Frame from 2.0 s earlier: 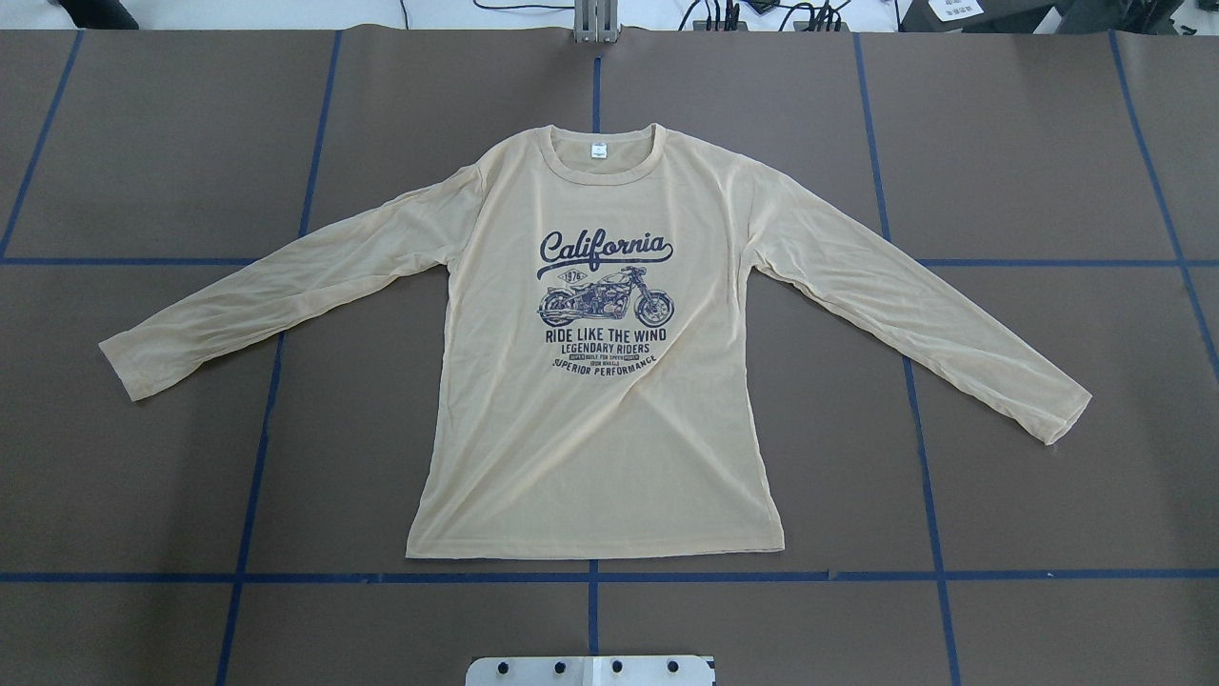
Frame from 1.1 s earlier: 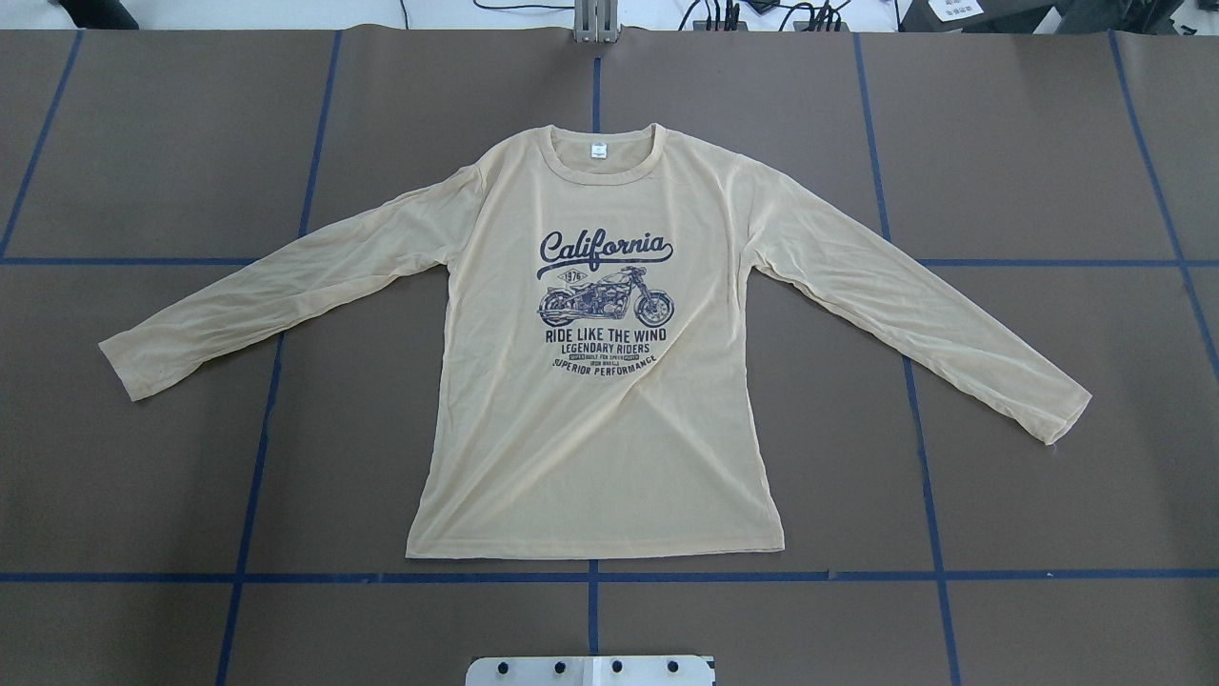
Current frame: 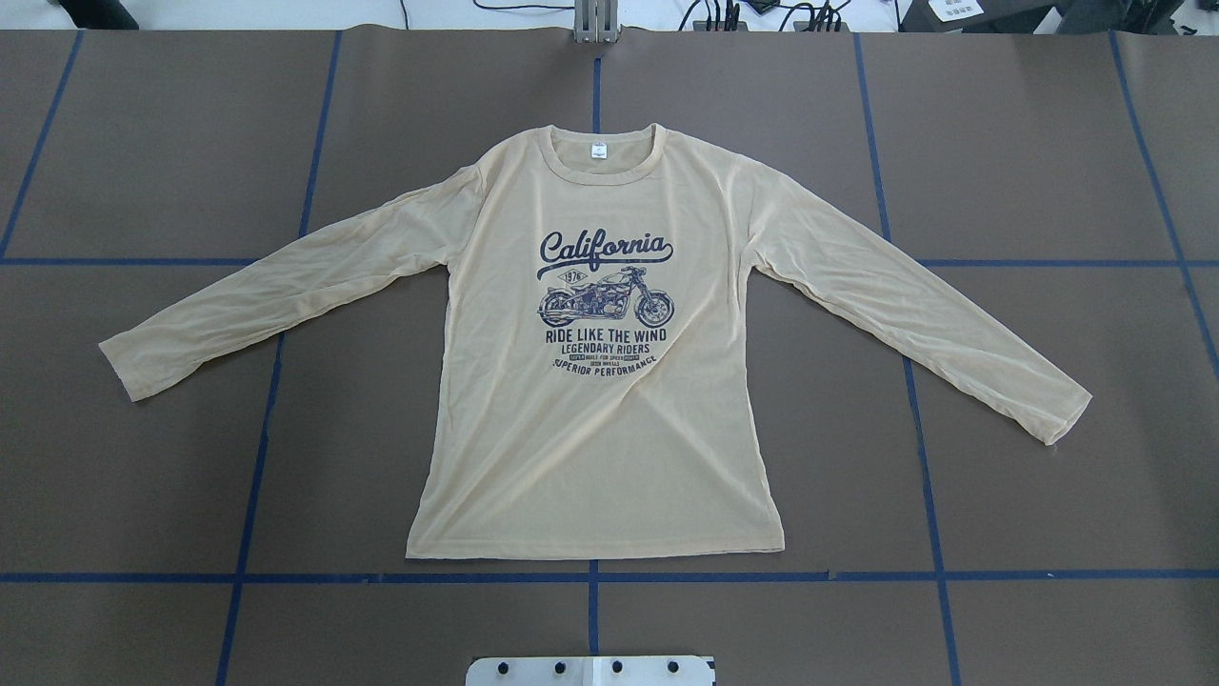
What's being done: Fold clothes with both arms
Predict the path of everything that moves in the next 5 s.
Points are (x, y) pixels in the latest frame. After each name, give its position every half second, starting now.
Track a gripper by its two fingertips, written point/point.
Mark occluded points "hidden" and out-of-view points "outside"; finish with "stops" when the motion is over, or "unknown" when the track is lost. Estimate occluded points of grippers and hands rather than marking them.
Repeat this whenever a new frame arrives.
robot's right gripper: outside outside (1099, 287)/(1163, 278) (1044, 330)/(1097, 326) (1036, 372)/(1089, 366) (1047, 390)/(1095, 383) (1048, 391)/(1086, 385) (1052, 388)/(1078, 384) (1053, 377)/(1054, 377) (978, 326)/(980, 325) (788, 222)/(789, 222)

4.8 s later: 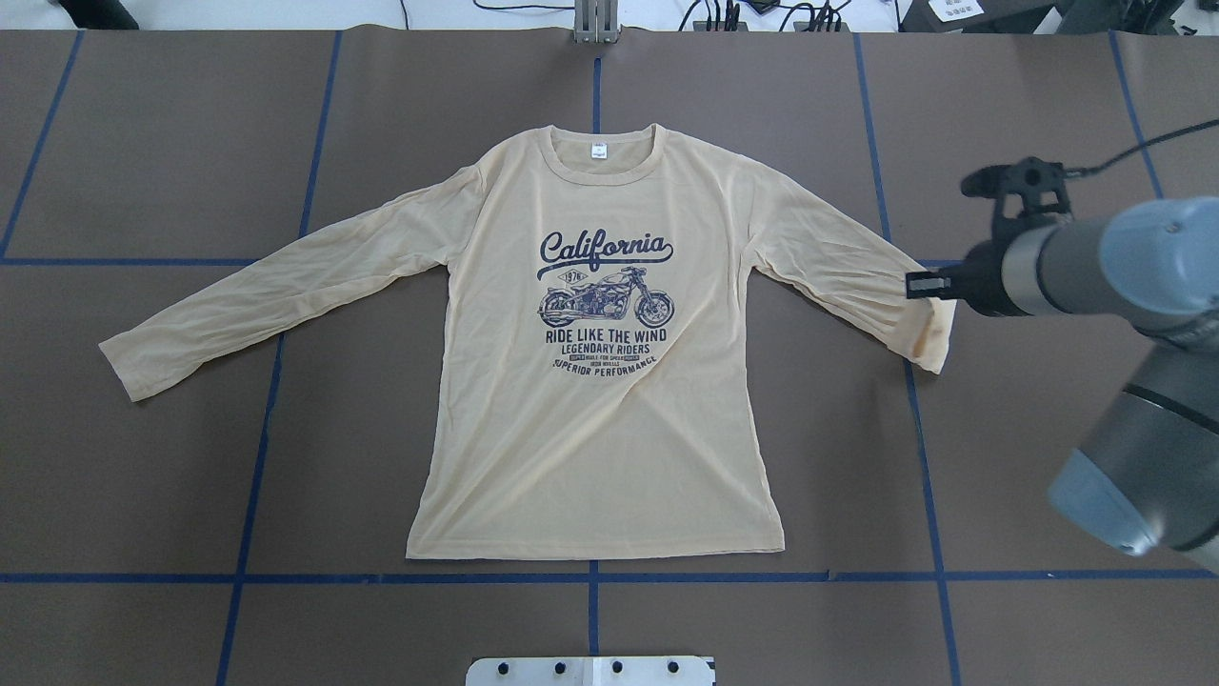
cream long-sleeve shirt: (581, 341) (568, 341) (556, 341) stops
robot's left gripper: outside outside outside outside outside outside outside outside/(51, 236) (32, 269)/(92, 289) (80, 301)/(136, 317) (96, 321)/(134, 333)
robot's right gripper: (863, 258)/(864, 258) (679, 182)/(681, 182) (525, 158)/(526, 158) (463, 179)/(465, 179) (443, 187)/(469, 189) (436, 163)/(506, 173) (600, 171)/(677, 172) (858, 217)/(936, 205) (1085, 276)/(1160, 256) (1126, 295)/(1198, 275) (1125, 294)/(1198, 274)

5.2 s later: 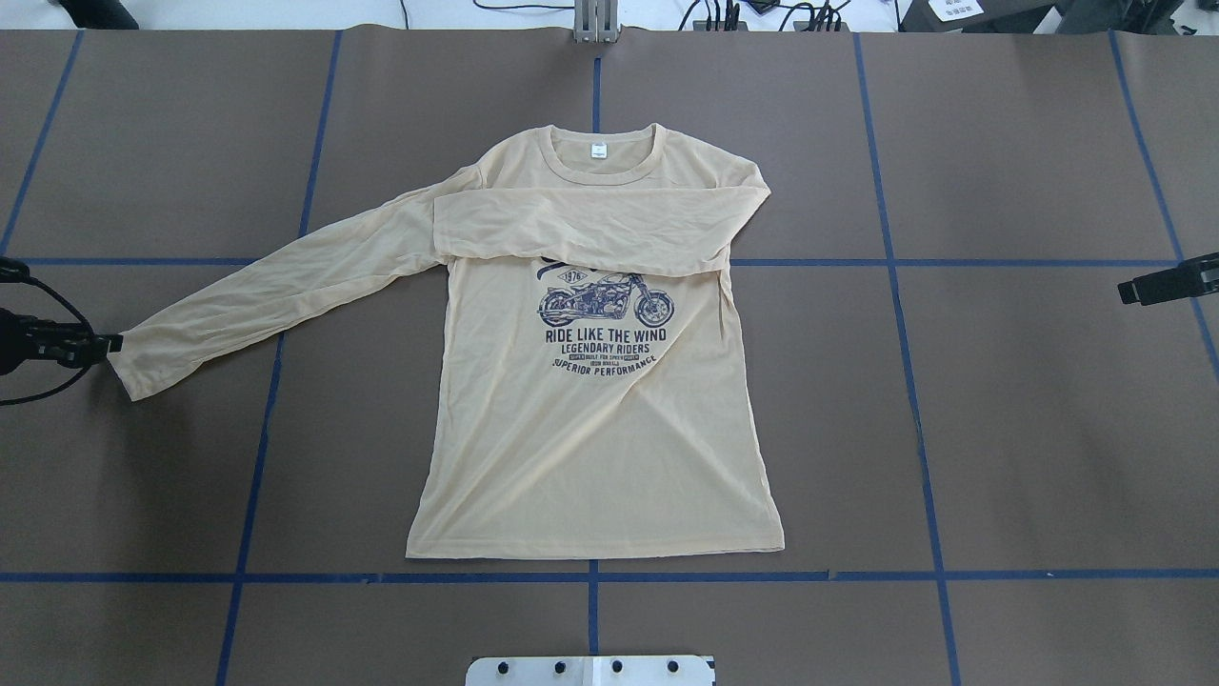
cream long-sleeve shirt: (549, 343) (549, 343) (550, 342) (552, 342) (554, 341) (575, 341) (585, 343) stops
robot's left gripper: (90, 331)/(123, 342) (97, 342)/(123, 351) (105, 345)/(125, 352) (118, 350)/(119, 350) (139, 327)/(140, 327) (306, 211)/(306, 211) (489, 169)/(489, 169) (646, 161)/(646, 161) (715, 173)/(715, 173) (735, 178)/(738, 177) (704, 181)/(763, 169)

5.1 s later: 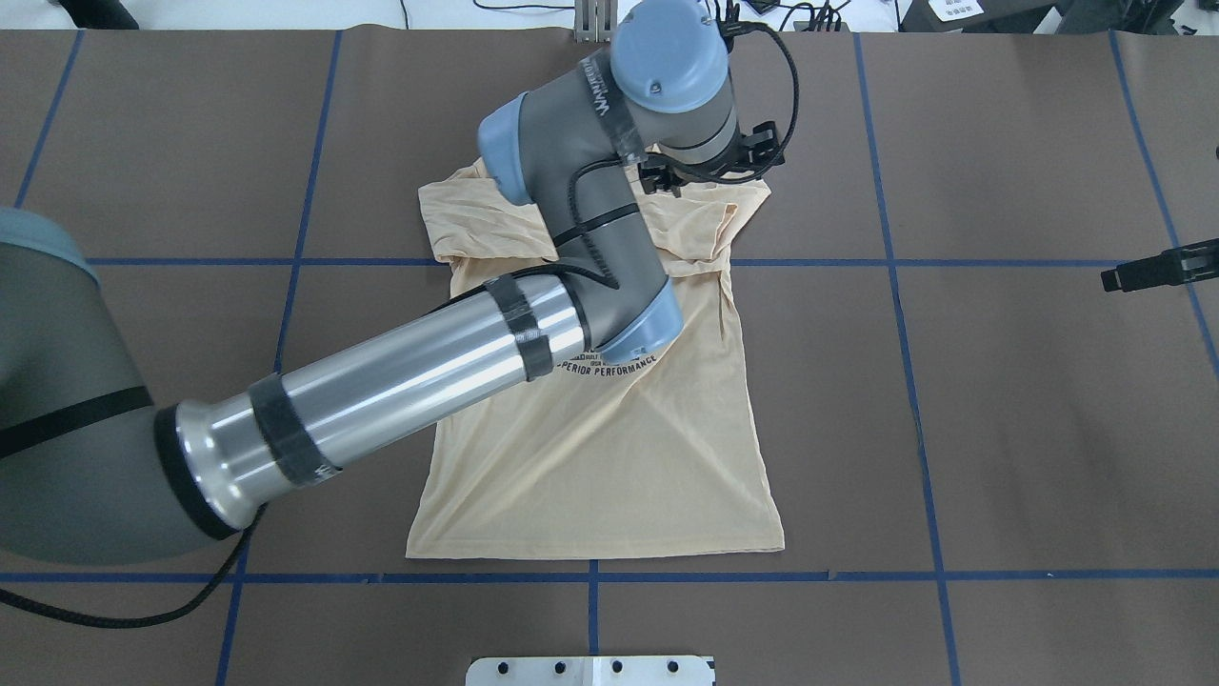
robot's left gripper: (689, 187)/(758, 172) (531, 254)/(604, 252) (387, 320)/(459, 330) (381, 421)/(453, 427) (403, 501)/(462, 505) (407, 526)/(457, 530) (409, 529)/(450, 533) (424, 530)/(442, 532) (434, 530)/(434, 530) stops
robot's right gripper: (1107, 282)/(1178, 266) (1008, 280)/(1078, 278) (871, 368)/(947, 374) (766, 476)/(851, 484) (756, 492)/(840, 500) (755, 492)/(840, 500) (755, 493)/(840, 500) (755, 493)/(840, 500) (755, 495)/(837, 502) (749, 515)/(819, 519) (757, 539)/(801, 541)

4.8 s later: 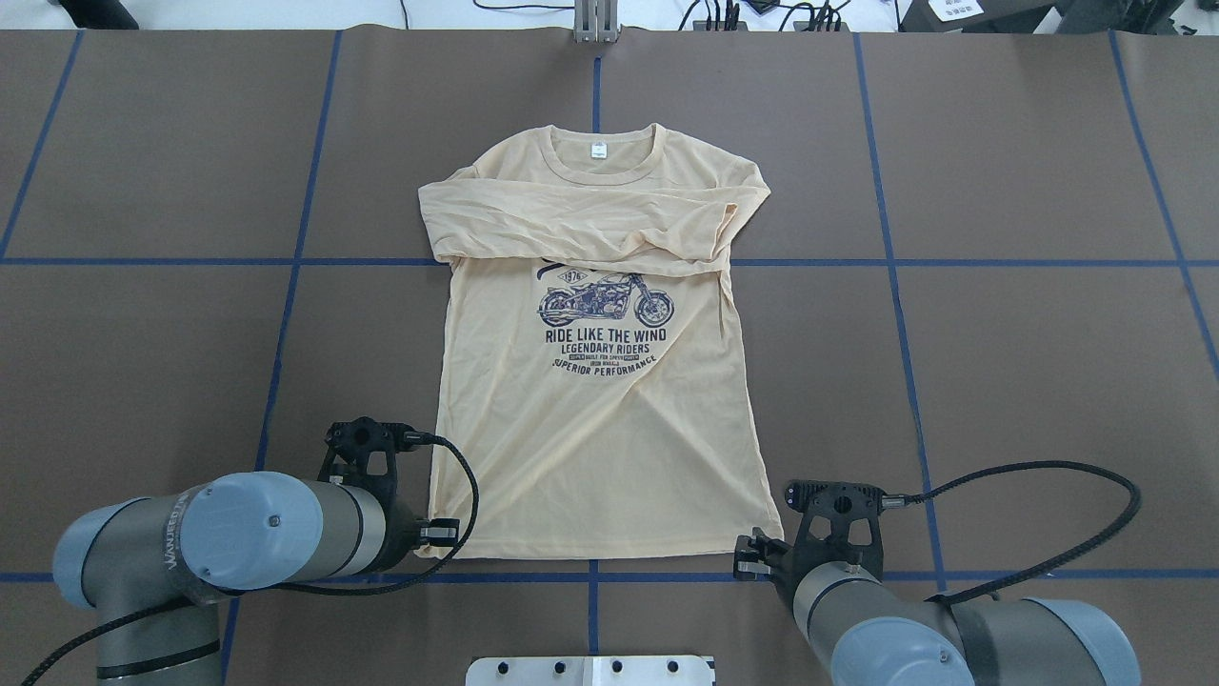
cream long-sleeve shirt: (594, 347) (594, 347) (594, 347) (594, 347) (594, 347) (594, 347) (592, 359) (583, 394) (580, 403) (577, 411) (575, 414)
robot's left gripper: (435, 531)/(435, 531) (435, 531)/(436, 531) (436, 531)/(436, 531) (437, 531)/(437, 531) (437, 531)/(437, 531) (437, 531)/(437, 531) (441, 532)/(441, 532) (424, 570)/(424, 570) (394, 665)/(395, 665) (405, 567)/(406, 567) (401, 430)/(401, 430)
robot's right gripper: (755, 535)/(804, 537) (760, 541)/(800, 542) (761, 542)/(801, 543) (766, 541)/(796, 542) (769, 541)/(795, 541) (770, 539)/(771, 539) (766, 526)/(767, 527) (773, 539)/(774, 539) (820, 655)/(822, 655) (756, 526)/(757, 526) (735, 376)/(736, 376)

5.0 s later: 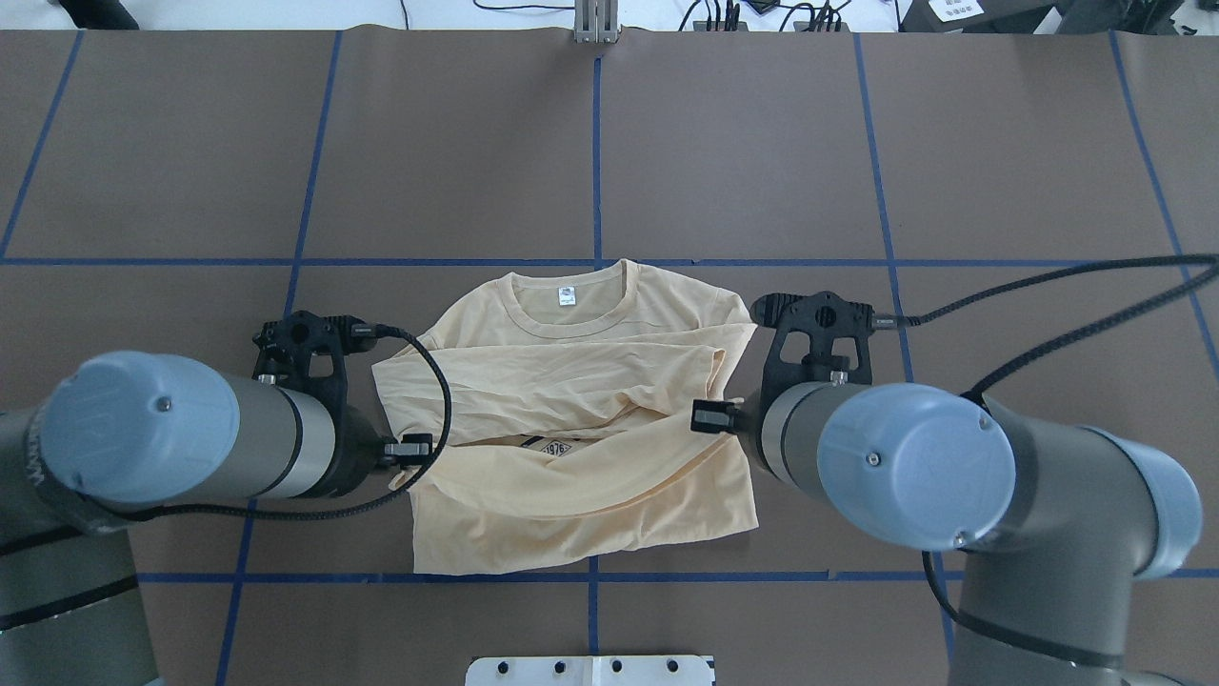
cream long-sleeve shirt: (575, 415) (572, 397) (570, 391) (570, 389) (568, 387) stops
robot's left gripper: (403, 439)/(404, 439) (395, 363)/(396, 362) (406, 325)/(406, 325) (413, 324)/(413, 324) (405, 306)/(417, 306) (348, 311)/(413, 315) (353, 396)/(425, 400) (386, 475)/(453, 475) (399, 481)/(448, 481) (415, 492)/(443, 492) (430, 495)/(431, 495)
robot's right gripper: (735, 387)/(737, 387) (723, 304)/(724, 304) (723, 291)/(724, 291) (720, 297)/(721, 297) (700, 289)/(733, 292) (713, 271)/(785, 273) (747, 280)/(819, 279) stops

